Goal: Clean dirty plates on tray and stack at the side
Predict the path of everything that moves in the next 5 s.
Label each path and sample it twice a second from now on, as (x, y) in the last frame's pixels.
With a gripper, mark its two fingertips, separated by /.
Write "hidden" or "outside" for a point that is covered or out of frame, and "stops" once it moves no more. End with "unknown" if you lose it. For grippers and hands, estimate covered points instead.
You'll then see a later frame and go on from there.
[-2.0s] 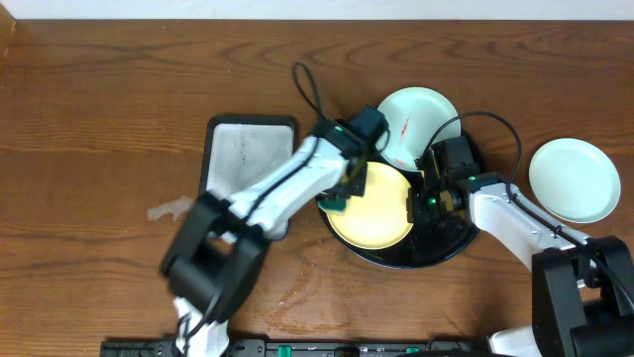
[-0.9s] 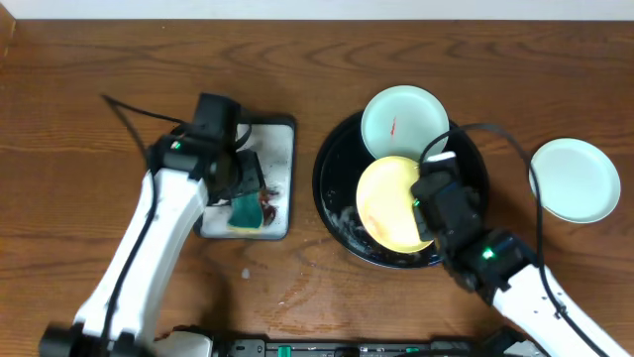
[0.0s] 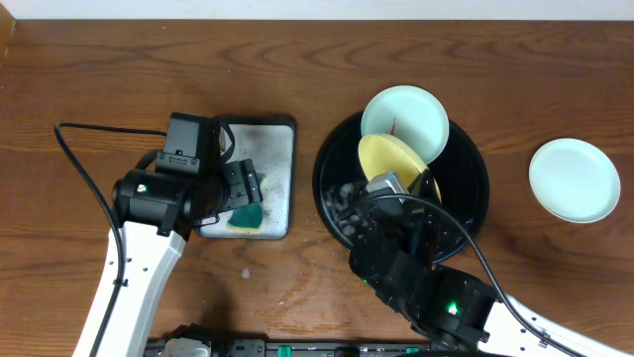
yellow plate: (399, 175) (402, 176) (400, 176) (399, 177) (400, 175) (403, 173) (444, 162) (514, 158) (558, 173) (576, 178) (576, 178)
robot's right gripper: (427, 173)/(427, 173) (426, 173)/(426, 173) (423, 174)/(423, 174) (423, 174)/(423, 174) (423, 174)/(423, 174) (427, 172)/(427, 172) (473, 160)/(473, 160) (603, 188)/(603, 188) (605, 167)/(619, 189) (444, 130)/(470, 129) (439, 133)/(441, 133)

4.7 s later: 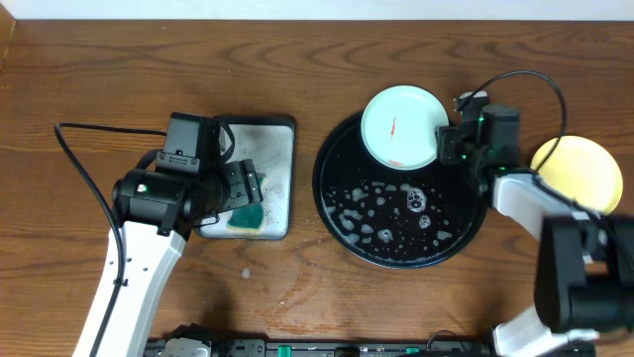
mint green plate: (405, 127) (406, 146) (401, 193) (398, 209) (398, 209) (397, 208) (397, 208) (397, 208) (395, 207) (391, 206) (386, 204)
green and yellow sponge: (247, 203) (247, 203) (247, 203) (247, 204) (247, 205) (245, 207) (261, 206) (328, 196) (384, 202) (386, 210) (383, 199)
robot's left gripper: (213, 192)/(256, 182) (213, 192)/(256, 182) (213, 192)/(256, 182) (216, 188)/(258, 179) (226, 197)/(253, 190) (244, 203)/(246, 202) (247, 193)/(249, 193) (336, 188)/(338, 188) (392, 213)/(394, 213) (357, 205)/(360, 205) (384, 190)/(386, 190)
robot's right gripper: (438, 129)/(461, 127) (440, 137)/(440, 137) (449, 200)/(449, 200) (432, 185)/(447, 186) (435, 197)/(452, 195) (441, 205)/(456, 205) (437, 208)/(451, 209) (437, 203)/(437, 203) (434, 207)/(434, 207) (428, 210)/(428, 210) (425, 211)/(425, 211)

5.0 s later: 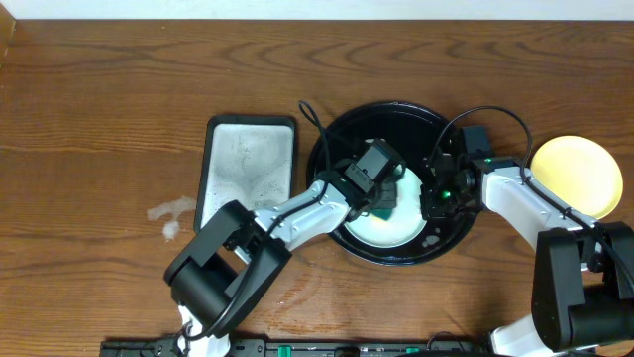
mint green plate: (385, 204) (384, 207) (383, 208) (381, 208) (381, 211) (376, 210) (382, 211) (389, 212) (402, 205) (408, 192) (401, 186)
green and yellow sponge: (382, 198) (395, 207) (391, 205) (384, 202) (395, 218) (355, 206) (312, 204) (270, 205) (248, 207) stops
robot's left gripper: (389, 191)/(391, 191) (398, 207)/(400, 207) (340, 203)/(342, 203) (382, 193)/(384, 193) (403, 218)/(405, 218) (340, 203)/(343, 203) (339, 199)/(341, 199) (265, 178)/(268, 178) (230, 205)/(249, 199) (218, 196)/(252, 188) (212, 198)/(252, 188)
robot's right gripper: (425, 211)/(425, 211) (425, 212)/(425, 212) (421, 214)/(421, 214) (421, 214)/(421, 214) (422, 214)/(422, 214) (421, 215)/(421, 215) (417, 215)/(417, 215) (419, 209)/(419, 209) (446, 196)/(446, 196) (448, 186)/(448, 186) (437, 186)/(437, 186)

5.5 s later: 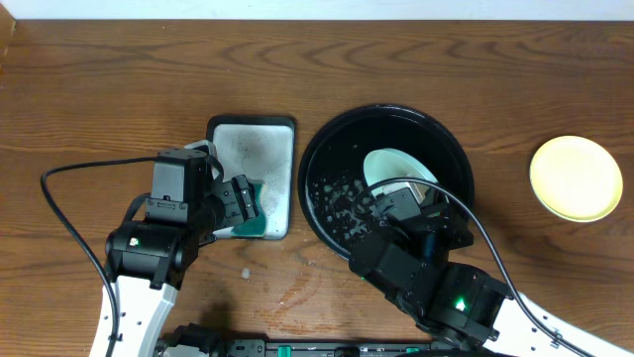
mint green plate: (401, 186) (403, 186) (405, 186) (411, 183) (449, 165) (532, 160) (580, 176) stops
robot's right gripper: (437, 187)/(437, 187) (437, 187)/(437, 187) (438, 186)/(438, 186) (438, 186)/(438, 186) (483, 163)/(483, 163) (617, 172)/(617, 172) (607, 158)/(623, 181) (461, 166)/(500, 167) (440, 212)/(487, 190) (447, 220)/(500, 202) (442, 210)/(494, 193)

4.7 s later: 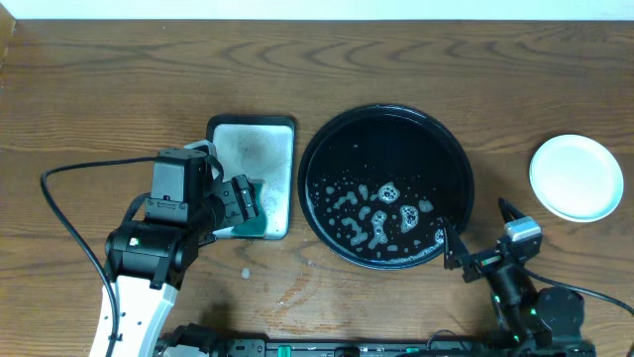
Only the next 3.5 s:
robot's left gripper: (212, 198)/(253, 188) (212, 198)/(253, 188) (212, 198)/(253, 188) (178, 195)/(223, 190) (183, 200)/(227, 200) (193, 204)/(235, 203) stops

